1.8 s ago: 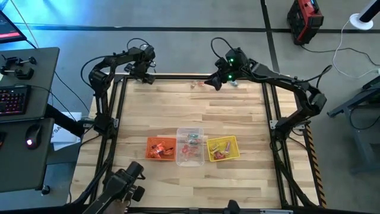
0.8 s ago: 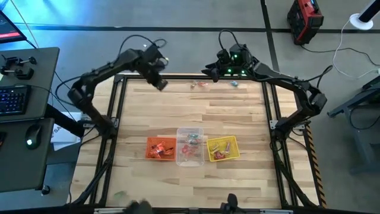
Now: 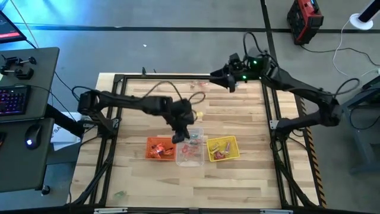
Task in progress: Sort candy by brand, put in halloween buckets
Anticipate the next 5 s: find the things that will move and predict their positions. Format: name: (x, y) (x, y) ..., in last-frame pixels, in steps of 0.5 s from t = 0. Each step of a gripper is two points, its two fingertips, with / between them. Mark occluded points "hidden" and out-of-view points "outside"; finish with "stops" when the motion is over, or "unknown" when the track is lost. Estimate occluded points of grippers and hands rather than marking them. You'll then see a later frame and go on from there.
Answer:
teal wrapped candy: (234, 83) hidden hidden (234, 83) (234, 83) (226, 95) (205, 124) (192, 142) stops
robot's left gripper: (189, 137)/(189, 137) (187, 140)/(188, 144) (188, 96)/(192, 102) (188, 82)/(192, 86) (188, 83)/(192, 88) (175, 66)/(180, 71) (158, 60)/(163, 66) (156, 83)/(160, 89) (161, 95)/(164, 102) (171, 101)/(176, 105) (195, 86)/(199, 90)
robot's right gripper: (210, 80)/(211, 75) (214, 93)/(217, 87) (230, 90)/(237, 87) (228, 83)/(234, 79) (228, 86)/(233, 80) (229, 82)/(230, 82) (197, 91)/(197, 91) (190, 135)/(190, 135) (188, 141)/(192, 136) (216, 127)/(222, 120) (219, 128)/(225, 125)

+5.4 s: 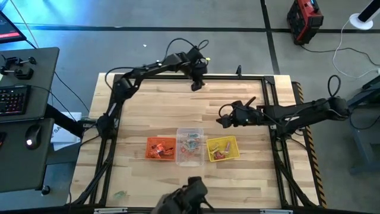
robot's left gripper: (203, 78)/(204, 84) (204, 80)/(203, 86) (206, 81)/(205, 84) (204, 80)/(204, 83) (202, 79)/(203, 82) (200, 78)/(200, 81) (200, 83)/(200, 83) (198, 84)/(198, 85) (196, 78)/(196, 78) (198, 116)/(198, 116) (193, 138)/(193, 138)
robot's right gripper: (217, 120)/(222, 119) (217, 120)/(222, 118) (217, 121)/(222, 120) (216, 122)/(222, 122) (216, 124)/(222, 124) (216, 125)/(222, 125) (216, 124)/(222, 123) (216, 124)/(222, 124) (216, 123)/(222, 123) (217, 110)/(221, 108) (220, 112)/(222, 108)

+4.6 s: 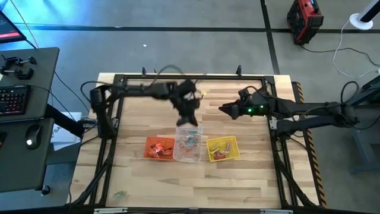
robot's left gripper: (197, 124)/(197, 124) (193, 143)/(193, 143) (191, 133)/(192, 137) (172, 102)/(175, 105) (161, 90)/(164, 93) (159, 88)/(162, 91) (159, 88)/(162, 91) (158, 88)/(162, 91) (158, 88)/(161, 92) (156, 80)/(159, 84) (144, 71)/(146, 75)
robot's right gripper: (219, 108)/(222, 106) (220, 112)/(222, 108) (220, 111)/(222, 108) (200, 98)/(206, 97) (186, 87)/(193, 85) (185, 87)/(193, 85) (184, 88)/(192, 86) (186, 86)/(190, 85) (184, 80)/(185, 80) (179, 76)/(179, 76) (181, 81)/(181, 81)

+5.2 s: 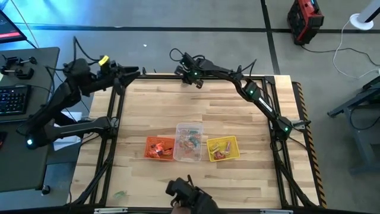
robot's left gripper: (139, 68)/(141, 72) (134, 68)/(135, 72) (136, 68)/(137, 73) (145, 73)/(147, 76) (146, 73)/(148, 76) (145, 81)/(146, 86) (149, 76)/(151, 81) (168, 82)/(172, 85) (186, 81)/(190, 83) (186, 83)/(190, 85) (188, 86)/(190, 87)
robot's right gripper: (182, 82)/(182, 82) (194, 84)/(194, 84) (196, 81)/(196, 81) (186, 77)/(187, 75) (181, 75)/(181, 75) (187, 83)/(187, 83) (186, 91)/(186, 91) (219, 60)/(219, 60) (226, 71)/(226, 71) (220, 81)/(220, 81) (217, 80)/(217, 80)

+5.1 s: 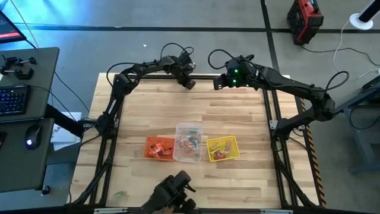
robot's left gripper: (189, 87)/(189, 87) (188, 75)/(188, 75) (205, 123)/(205, 123) (219, 149)/(219, 149) (217, 142)/(218, 148) (172, 164)/(173, 171) (123, 193)/(125, 201) (120, 188)/(123, 196) (128, 189)/(128, 190) (182, 135)/(182, 135) (198, 137)/(199, 138)
robot's right gripper: (217, 80)/(217, 80) (225, 71)/(225, 71) (236, 69)/(236, 69) (233, 77)/(233, 77) (234, 80)/(234, 80) (236, 83)/(236, 83) (236, 83)/(236, 83) (236, 82)/(236, 82) (236, 82)/(236, 82) (236, 82)/(236, 82) (239, 85)/(239, 85)

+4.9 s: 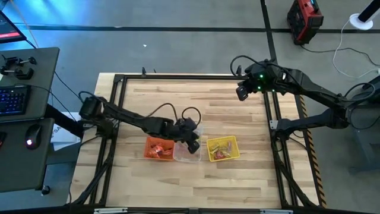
robot's left gripper: (198, 136)/(199, 136) (193, 126)/(197, 131) (163, 105)/(165, 108) (147, 107)/(147, 107) stops
robot's right gripper: (238, 84)/(238, 84) (239, 85)/(239, 85) (238, 96)/(238, 96) (240, 115)/(240, 115) (250, 124)/(250, 124) (237, 126)/(237, 126) (237, 126)/(237, 126) stops

